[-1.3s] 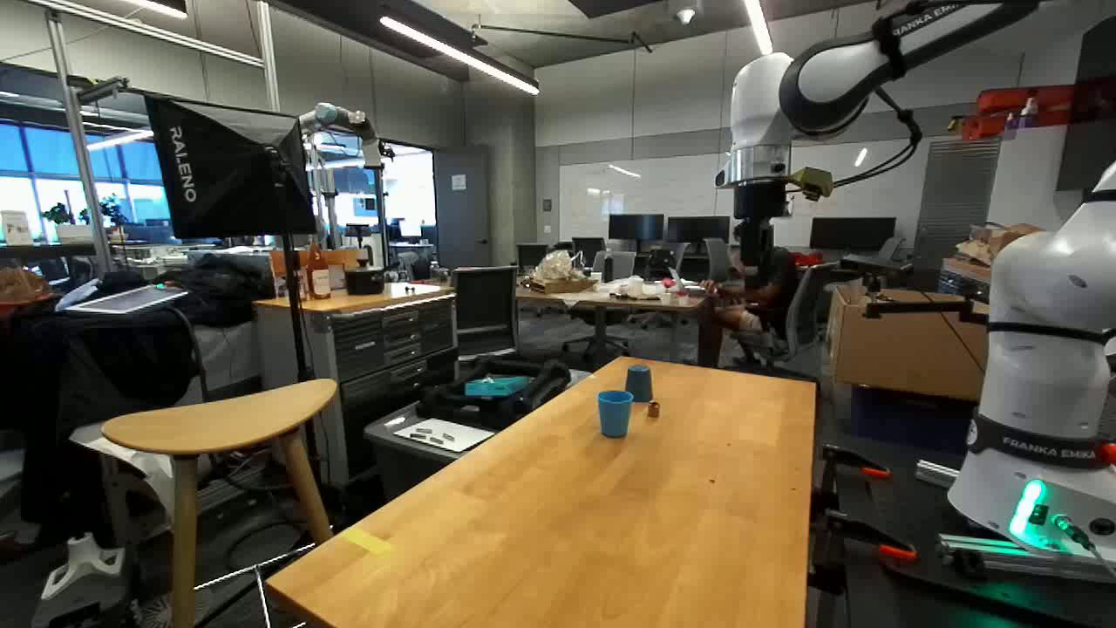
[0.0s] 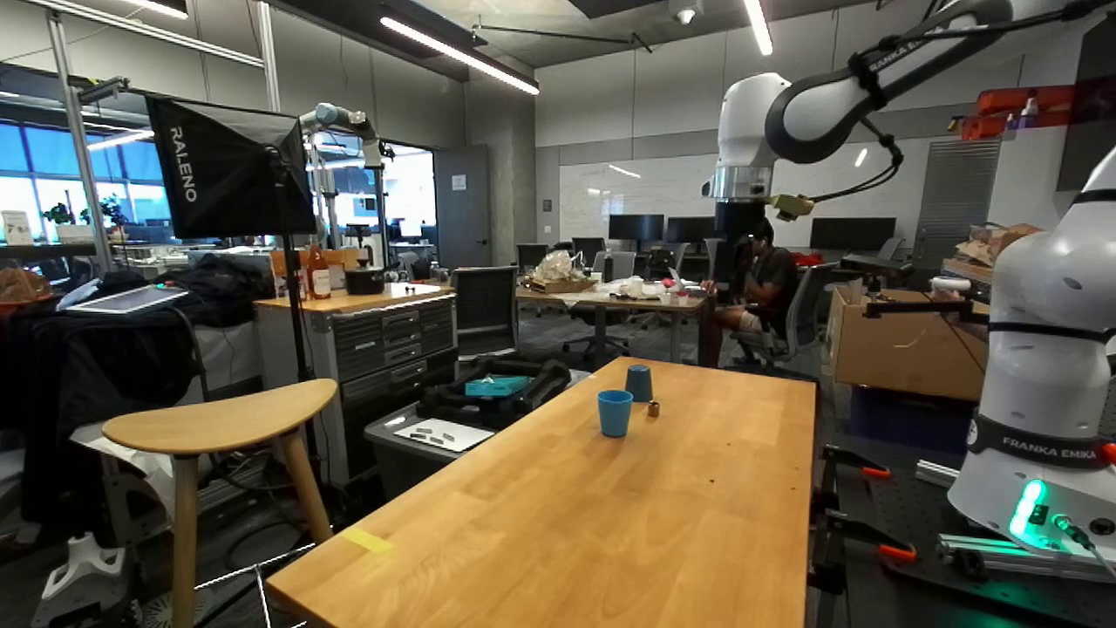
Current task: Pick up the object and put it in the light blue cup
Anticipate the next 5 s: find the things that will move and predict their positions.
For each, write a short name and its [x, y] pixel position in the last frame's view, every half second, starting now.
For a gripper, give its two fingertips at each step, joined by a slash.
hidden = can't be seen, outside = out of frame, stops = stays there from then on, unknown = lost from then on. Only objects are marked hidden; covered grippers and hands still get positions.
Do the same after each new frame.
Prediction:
gripper: [737, 294]/[724, 303] [738, 331]/[713, 342] [713, 361]/[684, 369] [697, 378]/[665, 385] [670, 397]/[636, 402] [667, 407]/[633, 413] [665, 409]/[630, 414] [666, 410]/[631, 415] [665, 407]/[631, 411] [657, 414]/[640, 415] [659, 410]/[647, 411]

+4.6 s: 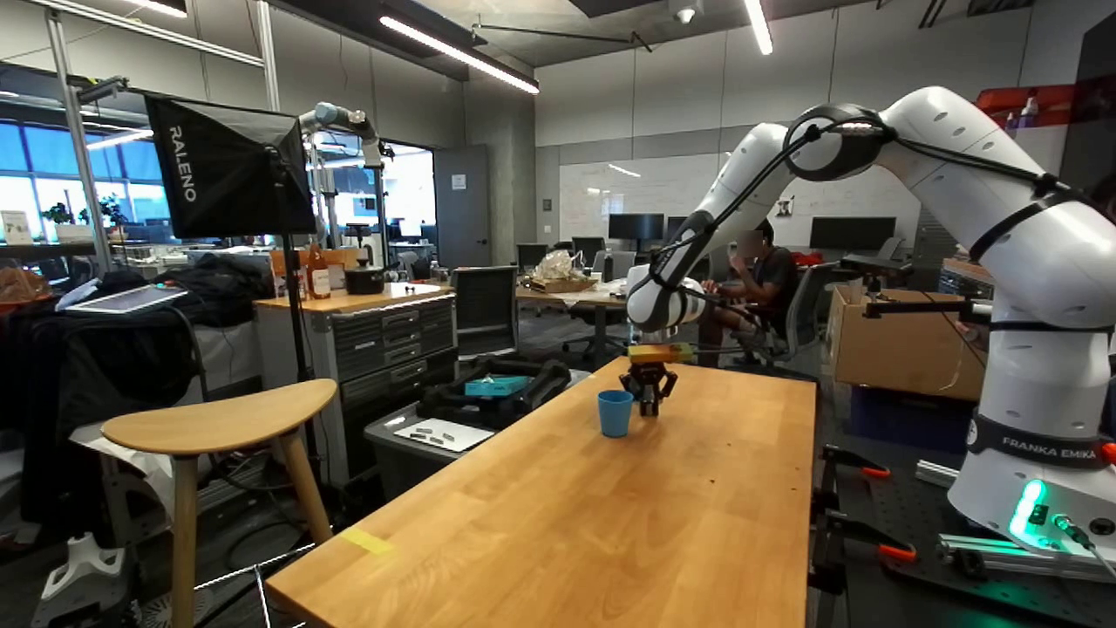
small brown object: [652, 408] [642, 397] [630, 387] [615, 384] [611, 382] [607, 376] [607, 377] hidden hidden hidden hidden
gripper: [656, 413]/[643, 414] [657, 408]/[645, 409] [634, 397]/[622, 397] [621, 395]/[608, 395] [618, 391]/[605, 391] [613, 385]/[601, 384] [614, 385]/[601, 385] [617, 389]/[601, 389] [626, 384]/[590, 384] [622, 373]/[585, 373] [628, 346]/[596, 349]

